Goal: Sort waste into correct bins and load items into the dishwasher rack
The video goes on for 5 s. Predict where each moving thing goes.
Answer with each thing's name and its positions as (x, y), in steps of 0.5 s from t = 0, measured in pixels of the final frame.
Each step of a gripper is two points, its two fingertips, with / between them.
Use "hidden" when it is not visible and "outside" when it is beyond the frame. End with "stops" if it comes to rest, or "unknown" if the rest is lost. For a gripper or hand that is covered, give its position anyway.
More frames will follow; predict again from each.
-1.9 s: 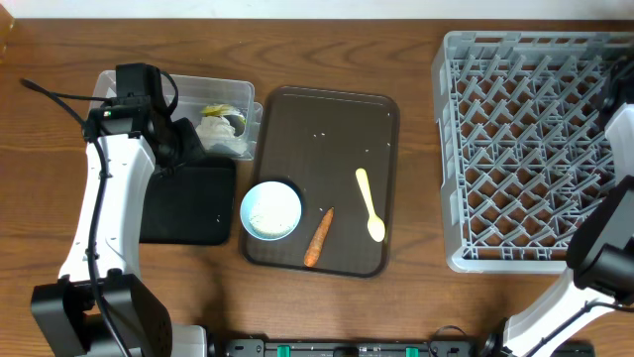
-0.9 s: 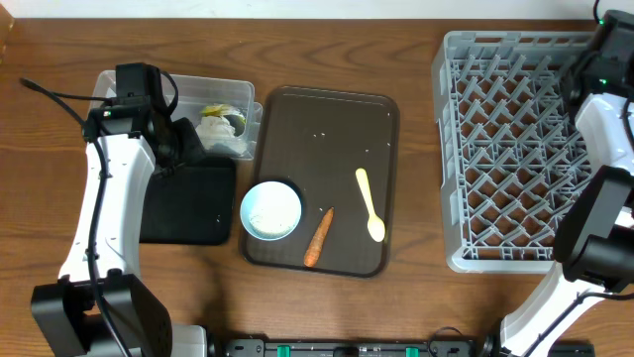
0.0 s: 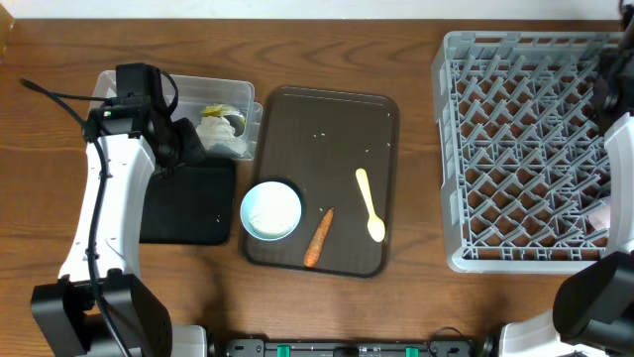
dark blue plate: hidden hidden hidden hidden (632, 109) (632, 111) (627, 118) hidden (631, 82) (625, 100) (617, 75)
right gripper: (598, 111)/(604, 83) (576, 102)/(580, 73) (612, 110)/(618, 87) outside outside outside outside outside outside outside (612, 104)/(620, 98)

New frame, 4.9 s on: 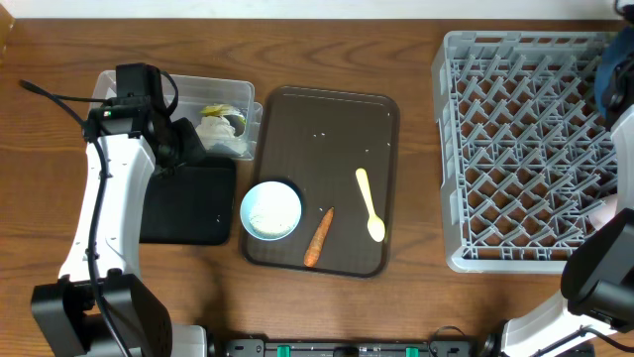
dark blue plate: (617, 75) (618, 75) hidden hidden hidden hidden hidden (621, 96) stops
right gripper: (613, 105)/(620, 99) (610, 101)/(618, 95) (606, 102)/(614, 95) (603, 103)/(610, 95) (598, 101)/(608, 89) (604, 112)/(611, 92) (539, 128)/(549, 111) (428, 147)/(443, 141) (359, 188)/(377, 184) (359, 208)/(380, 203) (362, 220)/(382, 215)

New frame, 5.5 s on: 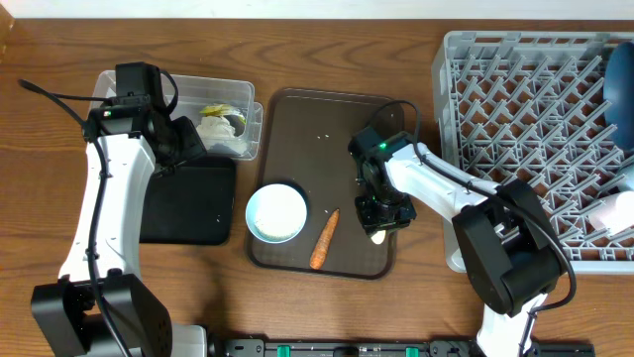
yellow plastic spoon: (375, 207) (376, 207) (377, 198) hidden (392, 176) (393, 176) (393, 176) (393, 176) (390, 173) (382, 168) (376, 168)
right gripper: (371, 219)/(382, 217) (373, 219)/(382, 217) (374, 211)/(383, 209) (402, 173)/(411, 171) (469, 151)/(471, 141) (412, 159)/(408, 139) (394, 170)/(406, 162) (376, 180)/(404, 184) (376, 175)/(399, 178) (377, 171)/(388, 173) (371, 171)/(383, 173)

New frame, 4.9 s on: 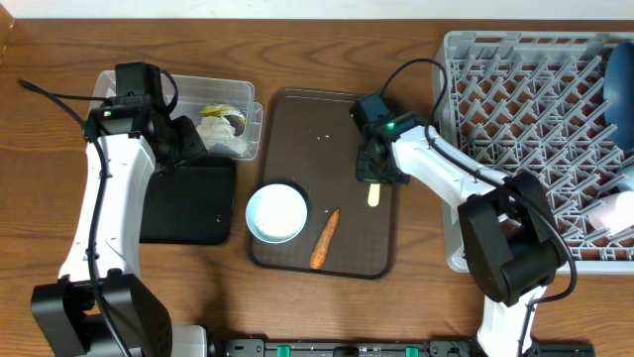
yellow plastic spoon: (376, 168) (376, 168) (375, 169) (373, 169) (375, 162) (416, 165) (466, 171) (478, 172) stops
left gripper: (170, 162)/(196, 154) (170, 162)/(196, 154) (170, 162)/(196, 154) (170, 162)/(196, 154) (170, 162)/(196, 154) (170, 162)/(196, 154) (170, 162)/(196, 154) (170, 162)/(196, 154) (172, 162)/(198, 154) (225, 179)/(250, 176) (252, 199)/(277, 197)
right gripper: (371, 172)/(382, 174) (369, 171)/(384, 173) (368, 171)/(383, 173) (369, 171)/(378, 172) (371, 164)/(380, 164) (415, 160)/(421, 156) (470, 157)/(472, 147) (477, 165)/(477, 137) (420, 149)/(412, 127) (400, 164)/(394, 141) (392, 169)/(387, 146)

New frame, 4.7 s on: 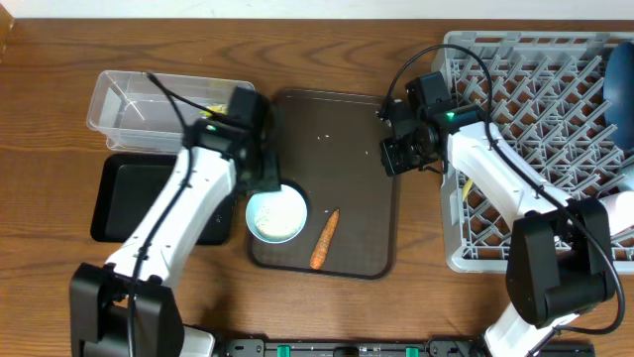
light blue bowl: (276, 213) (276, 213) (276, 213) (276, 213) (276, 210) (267, 201) (246, 187) (218, 191) (190, 194) (177, 189) (173, 179)
white rice: (277, 216) (277, 216) (277, 216) (277, 216) (277, 214) (269, 205) (247, 191) (217, 198) (186, 205) (173, 208) (170, 210)
left gripper: (246, 185)/(271, 185) (258, 200)/(283, 198) (272, 200)/(298, 198) (287, 204)/(313, 202) (293, 206)/(312, 204) (289, 198)/(298, 198) (268, 184)/(277, 184) (230, 183)/(238, 179) (192, 181)/(199, 175) (173, 175)/(179, 167) (166, 165)/(173, 157)

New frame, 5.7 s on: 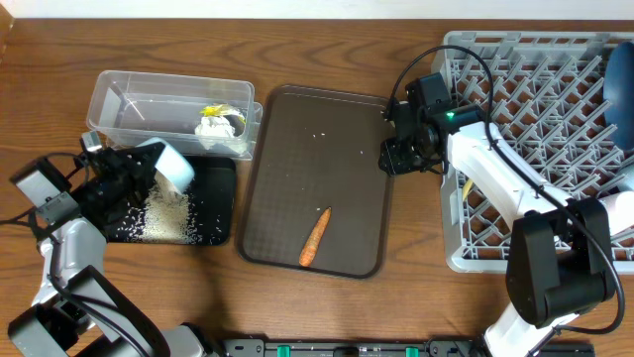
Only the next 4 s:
light blue bowl: (167, 166) (175, 168) (175, 169) (174, 166) (194, 153) (214, 140) (234, 128) (248, 135) (263, 142)
left gripper: (157, 152)/(163, 144) (172, 162)/(179, 155) (175, 164)/(182, 157) (175, 162)/(182, 155) (196, 152)/(202, 145) (216, 142)/(221, 135) (236, 132)/(241, 125) (250, 131)/(256, 125) (265, 131)/(270, 125)

